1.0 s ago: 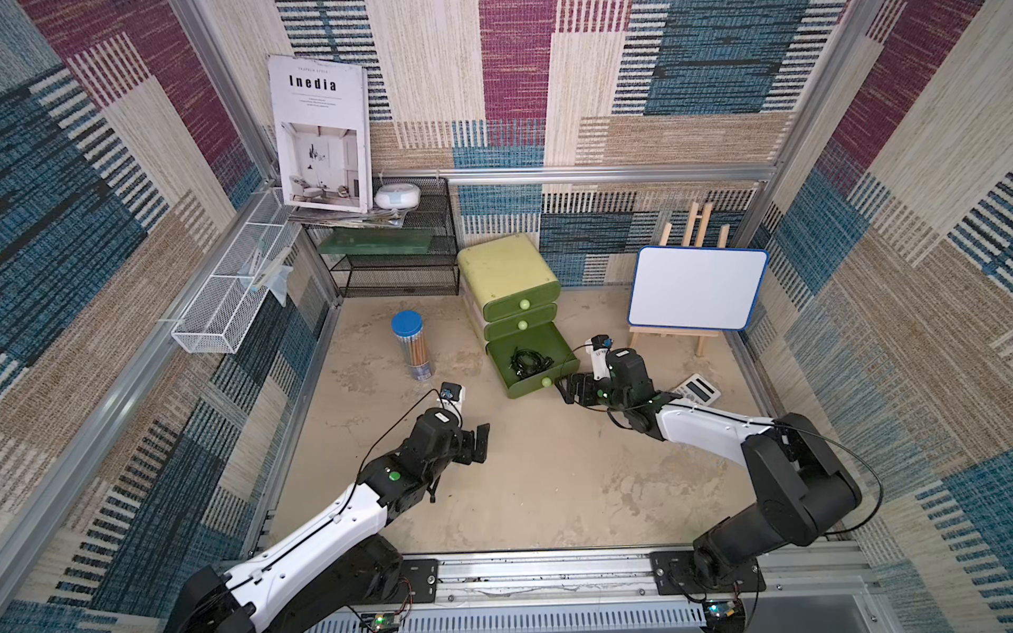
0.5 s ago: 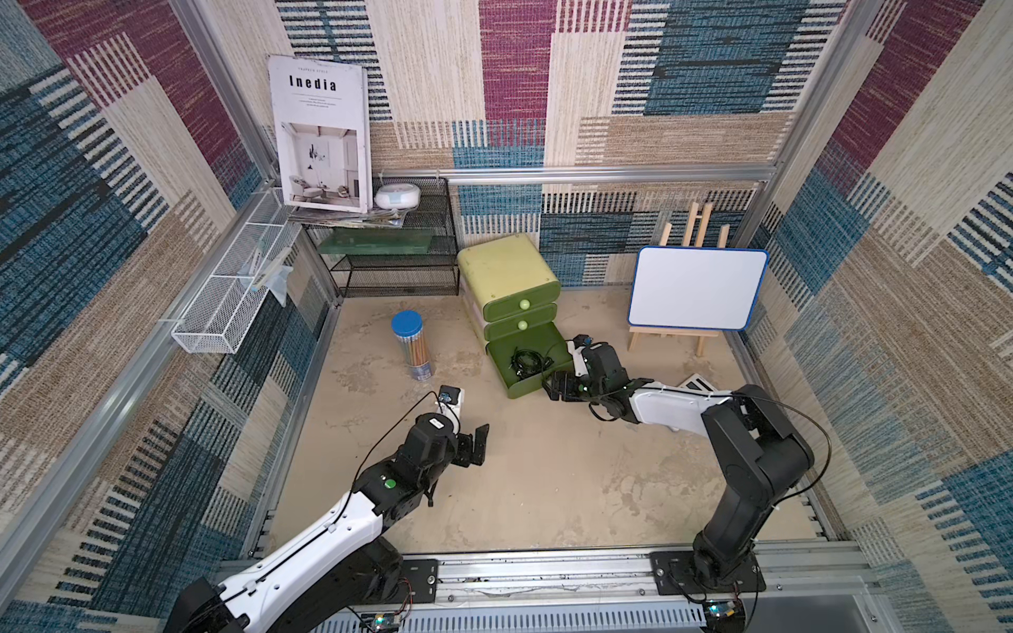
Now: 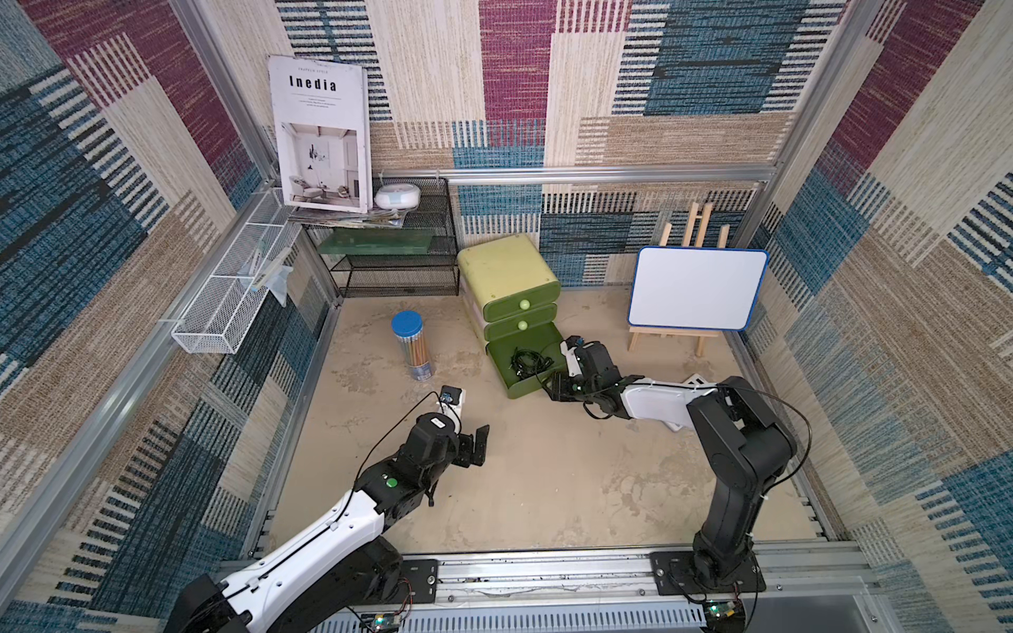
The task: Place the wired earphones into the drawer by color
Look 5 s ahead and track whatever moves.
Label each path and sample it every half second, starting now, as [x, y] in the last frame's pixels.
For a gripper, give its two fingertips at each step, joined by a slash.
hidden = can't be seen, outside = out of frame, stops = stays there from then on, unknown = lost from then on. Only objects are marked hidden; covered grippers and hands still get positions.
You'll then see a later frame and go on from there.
green bottom drawer: [530, 358] [529, 356] [528, 355] [525, 350] [521, 343] [517, 335] [514, 330] [512, 325] stops
black wired earphones: [530, 362] [529, 361] [528, 360] [525, 355] [522, 348] [518, 342] hidden hidden hidden hidden hidden
robot's right gripper: [543, 385]/[559, 385] [541, 384]/[553, 383] [540, 381]/[550, 381] [536, 373]/[546, 372] [532, 366]/[542, 365] [528, 355]/[539, 355] [525, 348]/[536, 348] [524, 343]/[534, 344] [522, 337]/[532, 339] [523, 338]/[534, 340] [545, 345]/[558, 347]

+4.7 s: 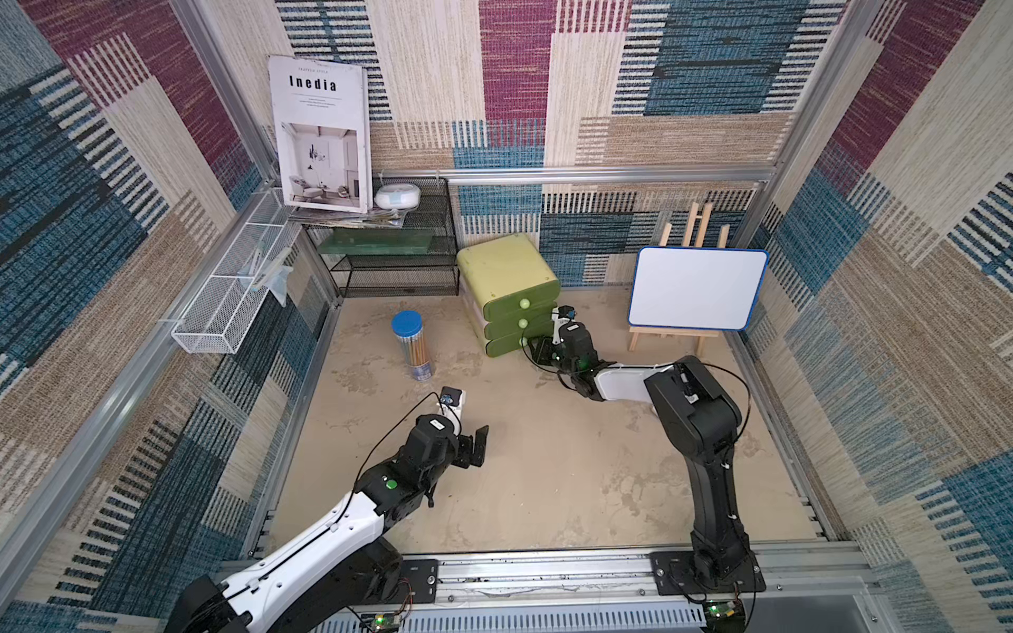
robot's left gripper: [446, 417]/[487, 428] [441, 417]/[482, 430] [434, 415]/[476, 428] [409, 409]/[456, 417] [376, 403]/[421, 400] [381, 395]/[423, 394] [397, 380]/[434, 383] stops
robot's right gripper: [529, 340]/[540, 341] [561, 347]/[576, 349] [594, 347]/[633, 348] [615, 359]/[658, 356] [638, 372]/[681, 373] [650, 378]/[694, 379] [648, 374]/[691, 371] [655, 374]/[697, 372] stops

